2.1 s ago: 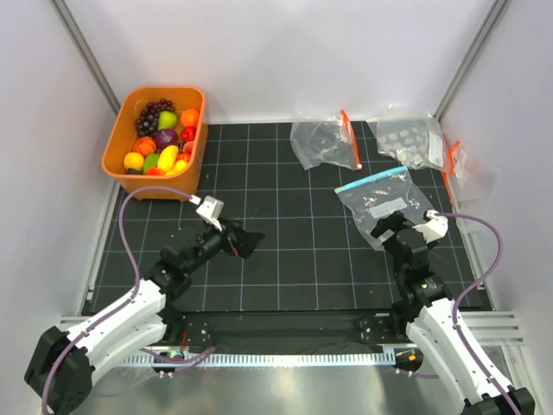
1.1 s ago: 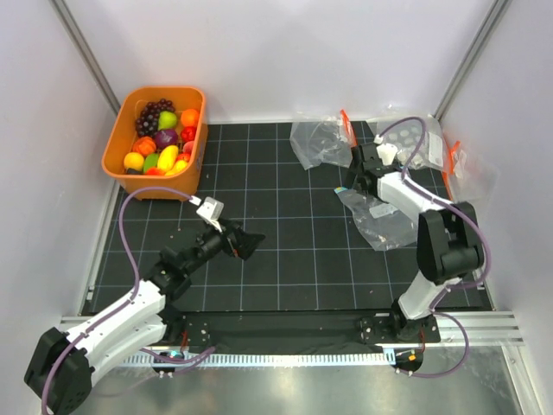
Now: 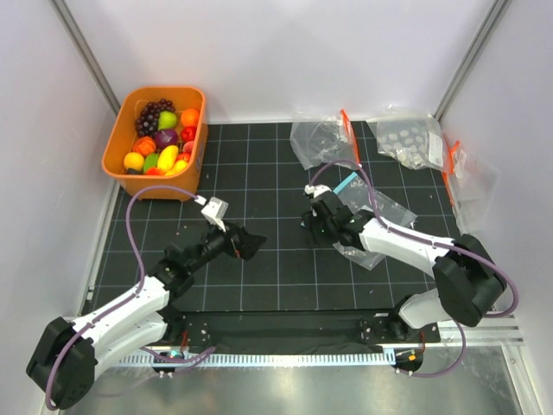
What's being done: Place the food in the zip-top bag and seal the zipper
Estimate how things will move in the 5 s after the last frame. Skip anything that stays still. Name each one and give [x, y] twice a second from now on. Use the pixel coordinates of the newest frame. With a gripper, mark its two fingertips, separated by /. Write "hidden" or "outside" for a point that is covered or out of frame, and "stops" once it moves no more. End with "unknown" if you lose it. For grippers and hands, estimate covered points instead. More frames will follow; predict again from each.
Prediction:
clear zip-top bag with blue zipper: [359, 221] [359, 221] [359, 221] [366, 228] [348, 231] [322, 234] [308, 239] [307, 239] [306, 229] stops
robot's left gripper: [244, 226]/[265, 236] [243, 226]/[265, 236] [243, 226]/[265, 236] [244, 226]/[265, 236] [251, 229]/[271, 239] [255, 230]/[275, 238] [261, 230]/[277, 233] [273, 230]/[273, 230] stops
robot's right gripper: [310, 240]/[323, 236] [310, 196]/[336, 197] [328, 190]/[348, 197] [339, 202]/[339, 202] [320, 214]/[320, 214] [294, 228]/[295, 228] [283, 233]/[284, 233] [281, 232]/[285, 231] [262, 243]/[279, 234] [270, 244]/[285, 236] [276, 240]/[287, 234]

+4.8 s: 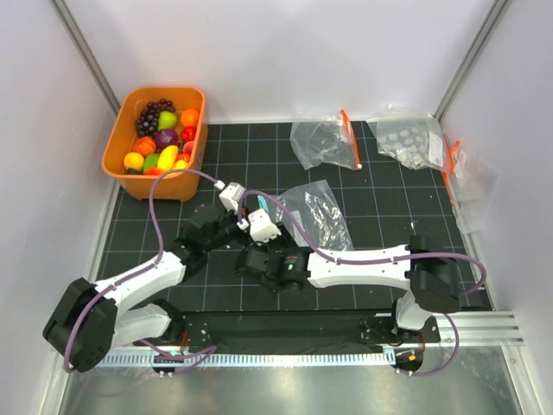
clear zip-top bag with blue zipper: [308, 227] [310, 227] [314, 222] [319, 217] [323, 217] [324, 218] [325, 223] [327, 225] stops
orange plastic basket: [157, 143] [157, 143] [157, 143] [157, 143] [157, 150] [157, 169] [162, 188] [191, 189] [196, 189] stops
purple onion: [166, 139] [166, 139] [166, 139] [166, 139] [164, 146] [159, 164] hidden hidden hidden hidden [195, 182]
red-orange mango: [188, 134] [188, 134] [188, 134] [188, 134] [188, 134] hidden hidden hidden hidden hidden [215, 173]
orange fruit: [190, 118] [190, 118] [190, 118] [190, 118] [186, 124] [174, 141] [175, 157] [219, 160] hidden hidden [221, 156]
bunch of dark purple grapes: [152, 117] [152, 117] [152, 117] [152, 117] [148, 125] [138, 148] [140, 166] [175, 162] [179, 161] hidden hidden
green pear: [168, 120] [168, 120] [168, 120] [168, 120] [164, 128] [155, 147] [157, 164] [193, 163] hidden hidden hidden
robot's left gripper: [270, 227]/[270, 227] [268, 230]/[268, 230] [263, 231]/[265, 231] [232, 217]/[259, 216] [174, 167]/[202, 151] [185, 165]/[205, 162] [210, 199]/[212, 199] [242, 214]/[245, 214] [220, 178]/[252, 175] [179, 178]/[208, 169] [189, 183]/[203, 179]
robot's right gripper: [274, 242]/[288, 234] [296, 229]/[296, 229] [312, 202]/[313, 202] [308, 205]/[308, 204] [314, 206]/[314, 206] [322, 206]/[322, 206] [322, 211]/[323, 211] [321, 213]/[322, 213] [325, 212]/[325, 212] [324, 213]/[325, 213] [329, 214]/[329, 214]

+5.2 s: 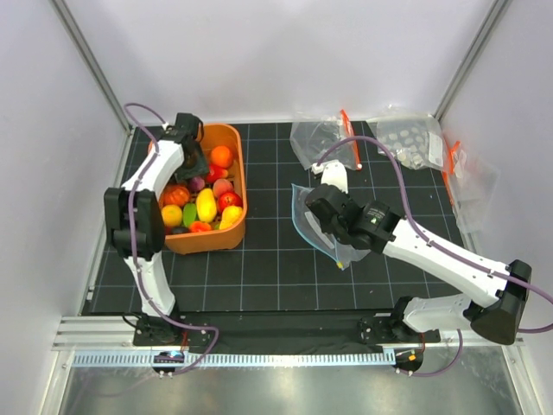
clear zip-top bag with blue zipper: [330, 226] [325, 226] [322, 227] [320, 228] [316, 229] [320, 230] stops
purple onion: [195, 182] [222, 154] [293, 212] [302, 233] [323, 232] [326, 232] [328, 232] [329, 232] [330, 233] [330, 234] [333, 237]
red-orange mango: [215, 173] [215, 173] [215, 173] [215, 173] hidden hidden [213, 176] [225, 185] [256, 204] [286, 220] [309, 229]
orange fruit: [221, 156] hidden [221, 156] [221, 156] hidden hidden [222, 157] [222, 160] [221, 164] stops
robot's left gripper: [188, 182]/[202, 177] [214, 162]/[229, 157] [283, 216]/[298, 218] [279, 223]/[308, 227] [226, 181]/[258, 176] [184, 172]/[213, 163] [200, 174]/[225, 169] [198, 175]/[216, 170] [239, 187]/[258, 185] [266, 217]/[286, 220] [276, 214]/[308, 221]
robot's right gripper: [329, 214]/[329, 214] [316, 216]/[317, 216] [312, 215]/[312, 215] [314, 212]/[315, 212] [320, 216]/[321, 216] [325, 217]/[326, 217] [325, 219]/[326, 219] [323, 220]/[324, 220] [313, 219]/[314, 219] [311, 218]/[311, 218] [317, 216]/[318, 216]

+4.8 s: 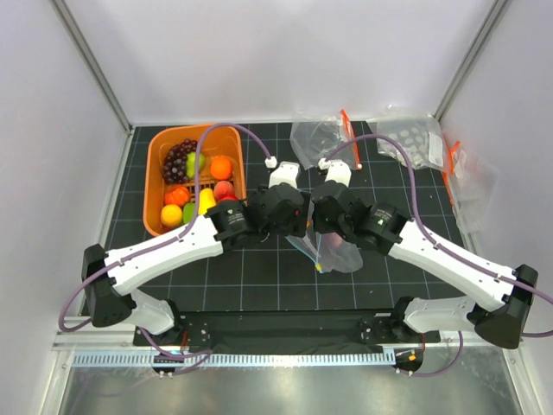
red-orange mango: [302, 223] [321, 240] [330, 247] [330, 247] [330, 248] [333, 250] [334, 248] [333, 246] [327, 246] [332, 255] [335, 260]
orange fruit: [220, 168] [220, 168] [220, 168] [220, 168] [220, 169] [214, 163] [219, 157] [259, 182] [299, 204] [314, 232] [317, 241]
robot's left gripper: [280, 216]/[305, 221] [275, 213]/[309, 219] [200, 178]/[231, 168] [203, 172]/[231, 163] [210, 173]/[232, 168] [203, 165]/[226, 158] [215, 174]/[241, 170] [244, 185]/[270, 185] [288, 214]/[315, 220] [290, 215]/[323, 222] [243, 180]/[276, 178]
robot's right gripper: [314, 217]/[315, 217] [319, 217]/[319, 217] [322, 219]/[322, 219] [322, 219]/[322, 219] [321, 220]/[322, 220] [317, 222]/[318, 222] [318, 221]/[319, 221] [320, 218]/[320, 218] [321, 215]/[321, 215] [325, 212]/[326, 212] [326, 213]/[326, 213]

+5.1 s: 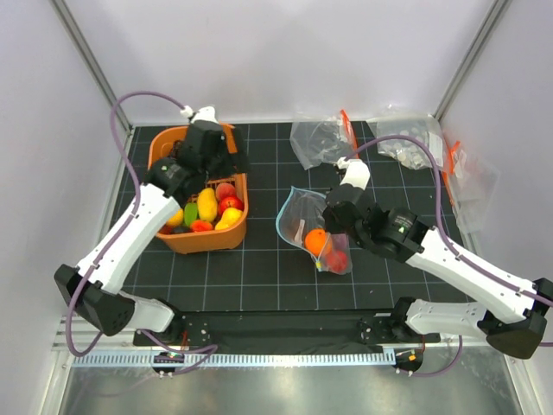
clear zip-top bag with blue zipper: [315, 230] [314, 232] [314, 236] [314, 238] [314, 239] [314, 239] [314, 239] [312, 240] [308, 240] [311, 239] [319, 243]
red-orange mango: [335, 260] [335, 260] [335, 263] [337, 264] [337, 264] [337, 264] [336, 264] [334, 262] [328, 261] [333, 258] [344, 252]
orange fruit: [317, 241] [316, 243] [315, 245] [316, 247] [316, 247] [316, 247] [316, 247] [312, 248] [306, 248] [311, 250] [317, 255]
bunch of dark purple grapes: [179, 161] [179, 161] [179, 161] [177, 161] [182, 161] [212, 171] [231, 172] [271, 194] [304, 224] [305, 240] [319, 247]
green pear: hidden [195, 163] [195, 163] [194, 163] [205, 163] [208, 163] hidden [208, 163] stops
robot's left gripper: [217, 168]/[249, 161] [186, 160]/[214, 148] [169, 158]/[195, 144] [172, 166]/[194, 153] [187, 169]/[191, 166] [207, 165]/[211, 163] [231, 167]/[235, 166] [273, 194]/[277, 194] [306, 223]/[310, 224] [305, 237]/[309, 237] [291, 235]/[321, 241]
robot's right gripper: [326, 213]/[327, 213] [323, 215]/[324, 215] [322, 219]/[323, 219] [321, 222]/[322, 222] [321, 222]/[322, 222] [321, 222]/[322, 222] [318, 221]/[319, 221] [312, 220]/[312, 220] [317, 216]/[318, 216] [322, 216]/[322, 216] [326, 218]/[326, 218]

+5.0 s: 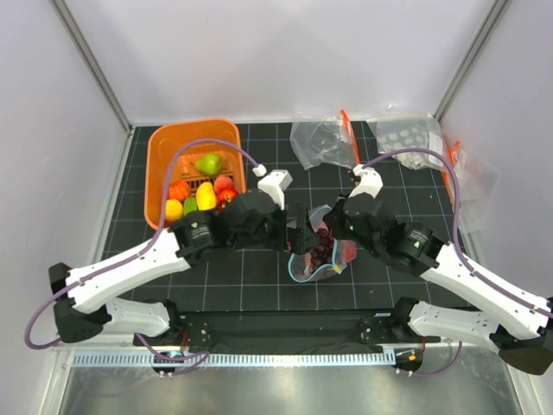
clear zip-top bag with blue zipper: [320, 244] [320, 243] [322, 243] [320, 240] [305, 221] [303, 228] [306, 229] [308, 231] [311, 232] [319, 247] [319, 248]
purple onion: hidden hidden hidden [324, 229] [306, 216] [313, 226] hidden hidden hidden hidden hidden
red-orange mango: [345, 252] [345, 252] [345, 254] [338, 257] [295, 250] hidden hidden hidden [337, 265] [347, 260] [347, 258]
orange fruit: [318, 255] [318, 255] [317, 253] [310, 245] [285, 226] [296, 235] [302, 237] [307, 239] [313, 241] stops
bunch of dark purple grapes: [321, 247] [322, 247] [323, 247] [325, 246] [309, 231] [311, 239] [315, 243] [319, 246] [323, 250] [320, 256] [319, 257]
robot's left gripper: [289, 233]/[319, 240] [262, 255]/[292, 261] [287, 252]/[302, 254] [300, 234]/[301, 234] [296, 203]/[296, 203] [282, 213]/[282, 213] [279, 210]/[279, 210] [277, 208]/[277, 208] [283, 215]/[283, 215] [241, 206]/[271, 205] [191, 189]/[223, 184]
robot's right gripper: [326, 218]/[326, 218] [328, 217]/[328, 217] [330, 220]/[330, 220] [337, 226]/[338, 226] [330, 213]/[330, 213] [321, 220]/[323, 220] [300, 224]/[323, 219] [301, 244]/[317, 240] [316, 230]/[317, 230] [327, 236]/[328, 236] [329, 235]/[330, 235]

